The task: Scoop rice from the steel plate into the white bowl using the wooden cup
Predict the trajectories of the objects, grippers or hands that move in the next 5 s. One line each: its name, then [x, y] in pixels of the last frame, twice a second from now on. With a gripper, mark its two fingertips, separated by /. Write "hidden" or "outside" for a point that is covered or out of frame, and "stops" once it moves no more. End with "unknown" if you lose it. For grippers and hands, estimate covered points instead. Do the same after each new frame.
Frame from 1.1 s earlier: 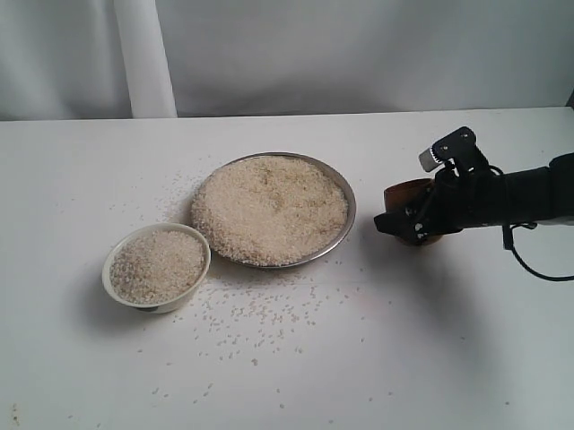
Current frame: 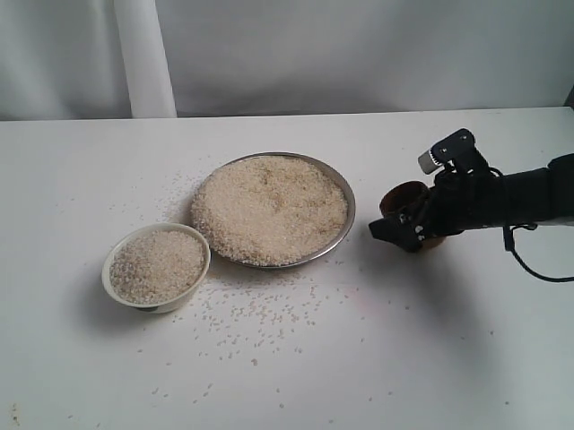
brown wooden cup: [413, 216] [442, 231] stops
robot's right gripper: [373, 231]/[414, 202] [385, 172]/[432, 137] [406, 57]/[447, 21] outside [481, 11]/outside outside outside outside outside outside outside

